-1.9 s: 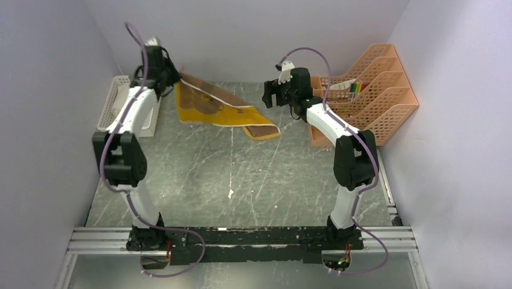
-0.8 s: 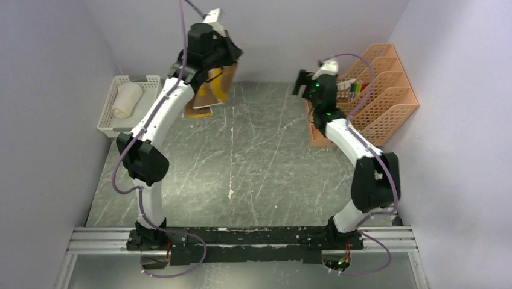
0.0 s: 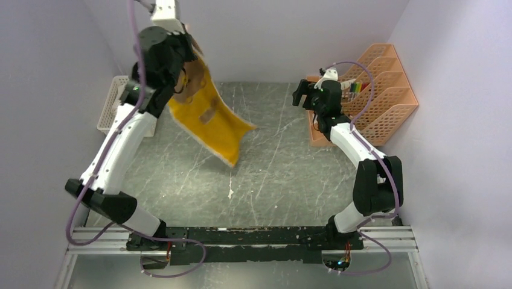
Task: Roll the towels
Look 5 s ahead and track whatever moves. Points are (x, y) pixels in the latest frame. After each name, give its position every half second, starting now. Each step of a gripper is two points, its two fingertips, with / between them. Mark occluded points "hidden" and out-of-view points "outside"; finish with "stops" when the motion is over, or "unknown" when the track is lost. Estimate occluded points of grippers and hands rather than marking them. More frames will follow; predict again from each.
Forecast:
yellow and brown bear towel: (207, 111) (201, 141) (199, 140) (199, 140) (199, 140) (206, 129) (213, 97) (225, 121) (226, 144) (227, 135) (228, 120)
robot's left gripper: (188, 35)/(189, 35) (172, 93)/(172, 93) (159, 91)/(159, 91) (160, 94)/(161, 94) (160, 95)/(161, 95) (152, 89)/(152, 89) (142, 74)/(143, 73) (151, 109)/(151, 109) (157, 137)/(157, 137) (171, 114)/(172, 114) (169, 92)/(181, 77)
robot's right gripper: (294, 93)/(312, 95) (245, 118)/(258, 109) (236, 142)/(239, 126) (235, 137)/(237, 125) (230, 134)/(230, 128) (243, 117)/(243, 117) (281, 76)/(281, 76) (301, 99)/(301, 99) (288, 120)/(288, 120) (281, 102)/(281, 102) (279, 96)/(295, 95)

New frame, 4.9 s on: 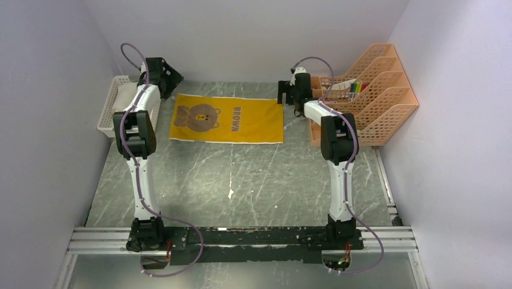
robot's left gripper: (170, 93)/(181, 79) (182, 95)/(196, 87) (181, 119)/(191, 114) (178, 118)/(187, 113) (169, 100)/(184, 96) (171, 92)/(185, 92) (174, 97)/(186, 97) (181, 98)/(192, 98) (187, 96)/(188, 96) stops
robot's right gripper: (278, 96)/(294, 96) (272, 100)/(272, 100) (272, 136)/(272, 136) (282, 141)/(282, 141) (278, 134)/(287, 135) (279, 106)/(290, 107) (276, 106)/(287, 107) (275, 108)/(286, 108) (275, 108)/(286, 108) (278, 102)/(288, 102) (282, 104)/(288, 104)

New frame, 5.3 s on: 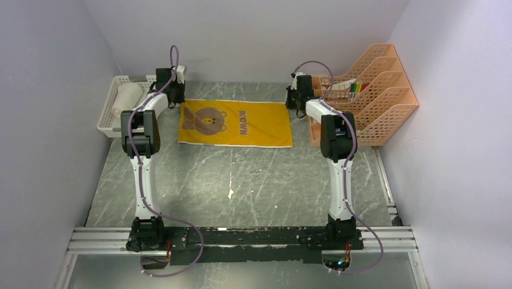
yellow and brown bear towel: (234, 123) (236, 113) (237, 107) (236, 111) (236, 118) stops
robot's left gripper: (183, 97)/(183, 97) (183, 89)/(184, 90) (182, 74)/(183, 74) (182, 100)/(183, 100) (178, 99)/(179, 99) (181, 108)/(182, 109) (181, 110)/(182, 110) (175, 113)/(188, 116) (173, 94)/(190, 94) (175, 119)/(188, 116) (183, 120)/(190, 118)
robot's right gripper: (287, 104)/(287, 104) (292, 95)/(292, 95) (293, 82)/(293, 82) (295, 91)/(295, 91) (286, 114)/(286, 114) (291, 122)/(291, 122) (293, 124)/(293, 124) (290, 129)/(296, 129) (288, 119)/(300, 118) stops

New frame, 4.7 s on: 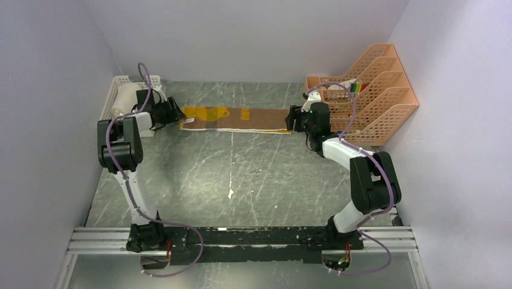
yellow and brown bear towel: (236, 120) (236, 120) (217, 116) (210, 116) (218, 119) (224, 120) (228, 121) stops
robot's left gripper: (177, 120)/(187, 117) (185, 120)/(187, 119) (170, 113)/(170, 113) (153, 101)/(154, 100) (201, 104)/(202, 104) (235, 112)/(235, 112) (245, 117)/(245, 117) (249, 117)/(250, 117) (247, 116)/(258, 115) (222, 98)/(234, 95) (202, 118)/(210, 114)
robot's right gripper: (286, 119)/(298, 117) (286, 119)/(298, 118) (284, 119)/(296, 117) (281, 119)/(293, 117) (278, 121)/(289, 119) (276, 122)/(288, 120) (276, 123)/(288, 121) (276, 123)/(288, 121) (276, 123)/(288, 121) (269, 122)/(280, 120) (236, 109)/(242, 107)

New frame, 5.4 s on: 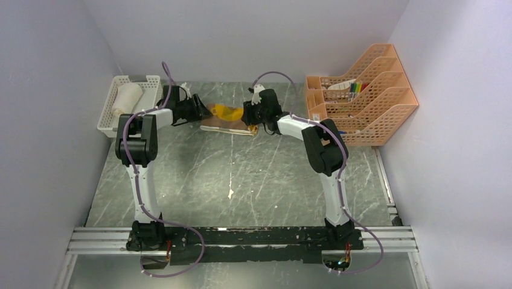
yellow and brown bear towel: (229, 120) (232, 123) (236, 129) (240, 133) (240, 136) stops
robot's left gripper: (205, 117)/(213, 114) (207, 129)/(209, 127) (216, 144)/(216, 143) (236, 165)/(245, 147) (222, 161)/(235, 143) (174, 141)/(191, 129) (199, 144)/(213, 137) (209, 155)/(220, 149) (212, 155)/(220, 151) (215, 153)/(217, 152) (211, 152)/(212, 151)
robot's right gripper: (242, 118)/(249, 116) (265, 112)/(275, 110) (276, 107)/(287, 104) (275, 108)/(286, 106) (278, 111)/(290, 108) (236, 146)/(246, 131) (228, 177)/(231, 162) (228, 164)/(231, 154) (227, 155)/(228, 153) (226, 160)/(226, 159) (226, 163)/(226, 162)

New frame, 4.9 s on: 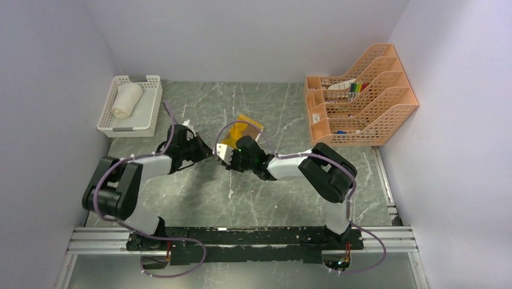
robot's left gripper: (213, 153)/(213, 153) (197, 154)/(208, 149) (202, 144)/(210, 140) (211, 156)/(219, 153) (217, 160)/(224, 156) (226, 155)/(226, 154) (230, 144)/(230, 144) stops
robot's right gripper: (227, 163)/(227, 162) (226, 156)/(226, 155) (228, 157)/(229, 156) (230, 155)/(231, 155) (232, 156)/(232, 156) (232, 156)/(232, 156) (232, 156)/(232, 156) (232, 156)/(233, 156) (230, 151)/(235, 146) (225, 160)/(230, 148) (228, 163)/(233, 150)

